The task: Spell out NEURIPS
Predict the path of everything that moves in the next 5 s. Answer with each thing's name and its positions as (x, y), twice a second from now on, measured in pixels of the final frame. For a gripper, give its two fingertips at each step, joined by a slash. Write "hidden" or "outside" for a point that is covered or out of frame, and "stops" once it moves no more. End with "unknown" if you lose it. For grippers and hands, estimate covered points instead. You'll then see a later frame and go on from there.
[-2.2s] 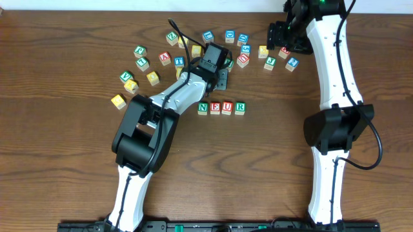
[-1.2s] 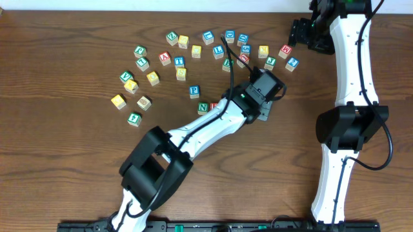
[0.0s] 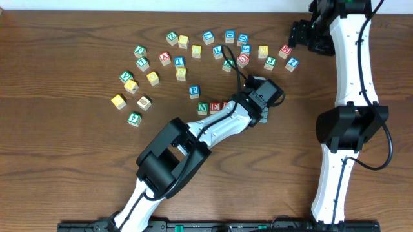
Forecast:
robot's left gripper: (247, 104)/(257, 107) (246, 104)/(258, 107) (229, 75)/(243, 78) (172, 71)/(186, 72) (150, 67)/(164, 67) (153, 67)/(166, 67) (154, 68)/(168, 68) (155, 68)/(168, 68) (157, 68)/(170, 68) (157, 68)/(170, 68) (160, 69)/(174, 69)
robot's right gripper: (290, 46)/(316, 52) (290, 46)/(316, 52) (288, 47)/(314, 52) (270, 46)/(296, 50) (253, 47)/(279, 49) stops

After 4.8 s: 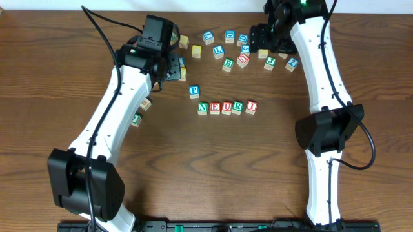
robot's left gripper: (158, 68)/(171, 68) (161, 69)/(174, 69) (161, 69)/(174, 69) (161, 69)/(174, 69) (168, 68)/(181, 68) (187, 82)/(199, 82) (185, 84)/(203, 84) (183, 87)/(202, 86) (186, 88)/(199, 88) (189, 88)/(196, 88) (207, 78)/(215, 78)
robot's right gripper: (251, 49)/(277, 51) (251, 50)/(277, 51) (251, 50)/(277, 51) (251, 50)/(277, 51) (251, 50)/(277, 52) (251, 50)/(278, 52) (251, 50)/(278, 52) (251, 50)/(278, 52) (252, 51)/(279, 52) (253, 50)/(279, 51) (287, 43)/(314, 49)

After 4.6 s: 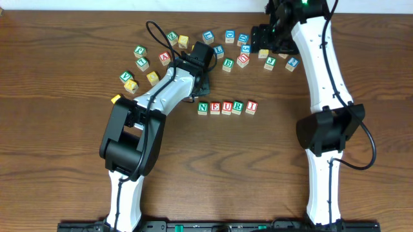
blue letter P block: (194, 92) hidden hidden hidden hidden hidden hidden hidden (256, 108) stops
robot's left gripper: (189, 87)/(196, 87) (219, 80)/(226, 81) (261, 92)/(270, 95) (260, 98)/(269, 101) (257, 98)/(265, 101) (253, 98)/(262, 100) (252, 97)/(262, 101) (252, 98)/(261, 101) (207, 63)/(218, 64) (148, 58)/(160, 57) (141, 59)/(153, 57)
robot's right gripper: (255, 49)/(281, 50) (293, 45)/(320, 51) (296, 50)/(323, 57) (296, 50)/(323, 57) (296, 51)/(323, 57) (296, 52)/(323, 58) (296, 52)/(323, 58) (296, 52)/(323, 58) (287, 62)/(299, 63) (262, 90)/(262, 90) (255, 101)/(255, 101)

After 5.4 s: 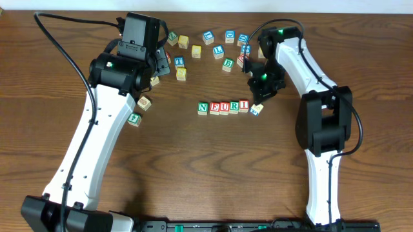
robot's right gripper: (258, 103)/(258, 103) (262, 102)/(262, 102) (262, 103)/(262, 103) (262, 102)/(262, 102) (262, 102)/(262, 102) (261, 104)/(261, 104) (260, 106)/(260, 106) (264, 105)/(264, 105) (267, 102)/(267, 102) (263, 106)/(263, 106) (268, 118)/(268, 118)

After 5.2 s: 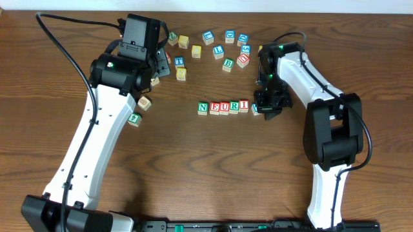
robot's left gripper: (142, 60)/(154, 58) (142, 60)/(154, 58) (142, 60)/(154, 58) (142, 60)/(154, 58) (142, 60)/(154, 58) (141, 59)/(155, 58) (134, 56)/(149, 54) (130, 59)/(146, 57) (132, 61)/(148, 59) (134, 54)/(152, 51) (156, 57)/(174, 57)
robot's right gripper: (267, 118)/(267, 118) (263, 109)/(263, 109) (263, 101)/(264, 101) (262, 98)/(263, 98) (259, 97)/(261, 97) (258, 89)/(273, 87) (257, 78)/(278, 76) (256, 78)/(278, 76) (256, 78)/(279, 76) (252, 73)/(275, 73) (251, 72)/(274, 73)

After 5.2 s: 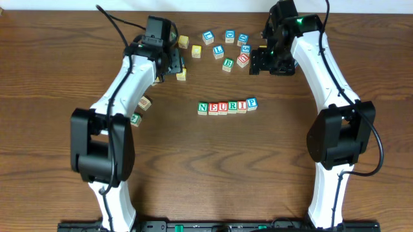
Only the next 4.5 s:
yellow letter S block: (181, 74) hidden hidden hidden hidden hidden hidden hidden hidden (254, 89)
robot's left gripper: (159, 64)/(176, 63) (166, 69)/(182, 70) (169, 70)/(185, 71) (176, 72)/(185, 73) (184, 69)/(192, 70) (237, 80)/(246, 83) (250, 79)/(258, 83) (247, 81)/(255, 82) (242, 80)/(253, 82) (188, 52)/(203, 53)
robot's right gripper: (251, 72)/(274, 73) (251, 72)/(274, 73) (252, 72)/(275, 73) (252, 72)/(276, 73) (265, 69)/(289, 71) (279, 69)/(303, 73) (288, 71)/(312, 76) (291, 73)/(314, 78) (290, 72)/(314, 78) (269, 65)/(293, 69)

